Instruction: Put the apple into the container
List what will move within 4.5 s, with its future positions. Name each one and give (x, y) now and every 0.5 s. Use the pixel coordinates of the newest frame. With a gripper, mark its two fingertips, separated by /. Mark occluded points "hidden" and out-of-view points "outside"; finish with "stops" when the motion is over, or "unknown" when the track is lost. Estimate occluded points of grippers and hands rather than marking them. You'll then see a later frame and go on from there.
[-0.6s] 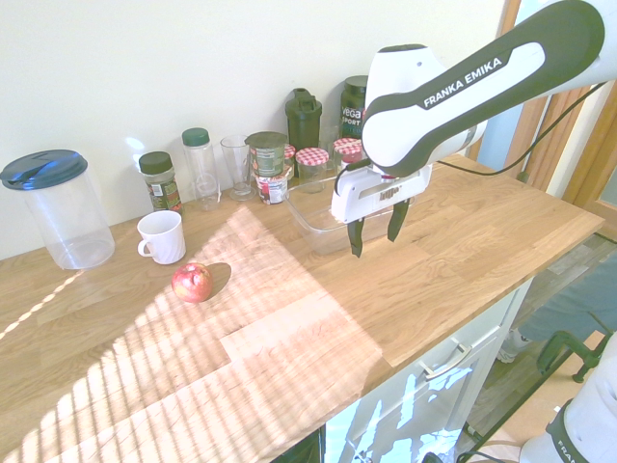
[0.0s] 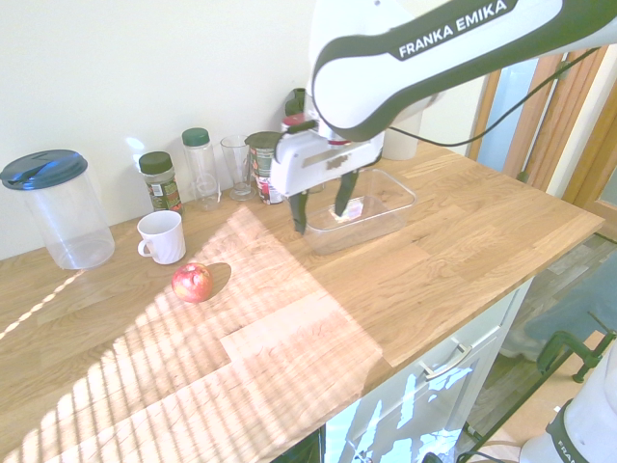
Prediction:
red apple: (192, 283) (192, 283) (192, 283) (192, 283) (193, 284) (184, 255) (254, 190) (313, 163) (338, 189) (354, 206)
robot gripper: (302, 233)/(338, 215) (250, 260)/(285, 236) (198, 286)/(232, 256) (179, 298)/(211, 268) (183, 301)/(212, 274) (173, 273)/(205, 249) (243, 203)/(275, 186) (303, 172)/(332, 161) (327, 199)/(354, 188) (343, 216)/(369, 205)

